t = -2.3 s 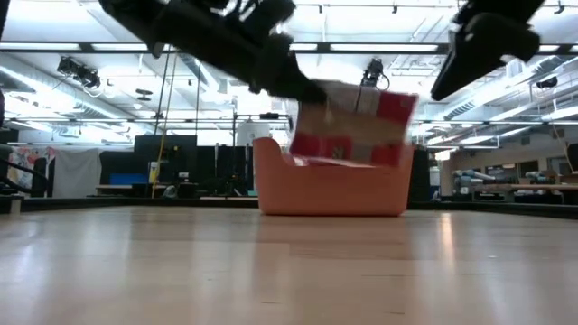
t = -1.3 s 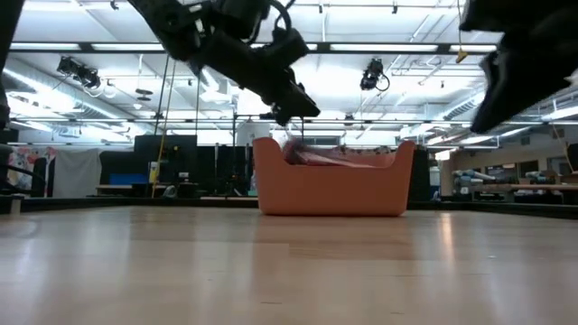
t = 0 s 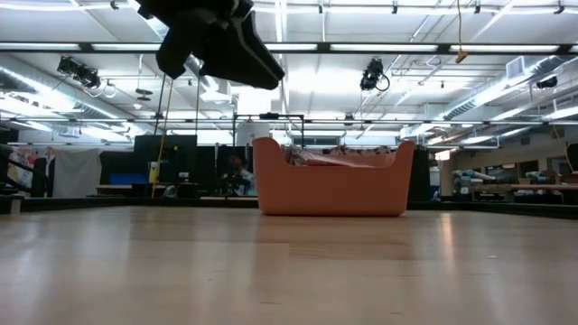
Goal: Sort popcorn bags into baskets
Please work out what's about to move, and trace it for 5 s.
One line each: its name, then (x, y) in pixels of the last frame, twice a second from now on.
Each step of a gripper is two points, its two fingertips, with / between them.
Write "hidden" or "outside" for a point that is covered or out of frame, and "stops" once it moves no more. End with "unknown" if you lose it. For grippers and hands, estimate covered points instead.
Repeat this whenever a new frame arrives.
red popcorn bag: hidden (440, 216) (444, 217) (436, 217) (404, 218) (405, 218) (405, 218) (410, 218) (420, 215) stops
robot's left gripper: (282, 76)/(279, 86) (299, 89)/(294, 90) (338, 145)/(338, 157) (359, 173)/(359, 188) (353, 196)/(342, 218) (353, 197)/(338, 219) (357, 200)/(340, 221) (363, 201)/(347, 219) (355, 208)/(355, 208) (360, 187)/(359, 187) (363, 182)/(357, 191)
robot's right gripper: outside (443, 122)/(439, 125) (456, 149)/(454, 150) (488, 208)/(489, 206) (434, 200)/(434, 201) (448, 208)/(448, 209) (433, 200)/(433, 202) (428, 203)/(429, 204) (457, 194)/(457, 195) (442, 161)/(437, 161) (442, 210)/(425, 195)

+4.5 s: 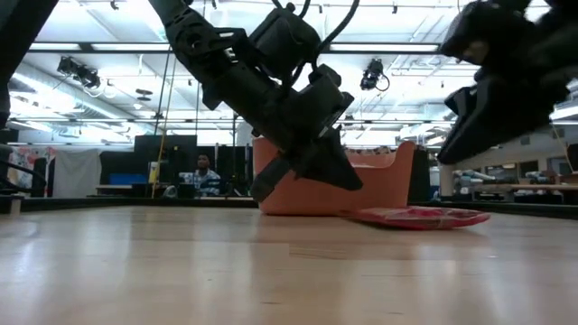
red popcorn bag: (417, 217) (416, 217) (416, 217) (413, 206) (399, 168) (394, 162) hidden hidden hidden hidden hidden
robot's left gripper: (360, 187)/(359, 187) (363, 182)/(357, 191) (352, 187)/(346, 197) (352, 191)/(343, 205) (361, 173)/(351, 196) (350, 184)/(349, 186) (318, 108)/(318, 109) (304, 139)/(305, 141) (308, 117)/(312, 124) (324, 92)/(325, 92) (279, 90)/(281, 89)
robot's right gripper: (442, 161)/(437, 161) (442, 210)/(425, 195) (438, 230)/(427, 217) (430, 203)/(430, 202) (410, 127)/(409, 127) (422, 116)/(418, 117) (456, 70)/(450, 77) (451, 76)/(446, 82) (454, 82)/(450, 87) (458, 104)/(456, 106) (460, 79)/(460, 79)

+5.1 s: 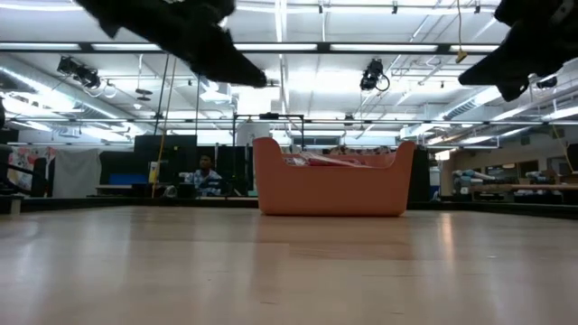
robot's left gripper: (267, 85)/(268, 82) (215, 60)/(215, 53) (180, 70)/(179, 62) (163, 79)/(162, 71) (163, 93)/(160, 85) (158, 86)/(156, 80) (154, 80)/(148, 75) (154, 78)/(149, 72) stops
robot's right gripper: (459, 80)/(459, 81) (449, 86)/(448, 87) (439, 83)/(439, 84) (448, 113)/(447, 114) (446, 103)/(445, 103) stops

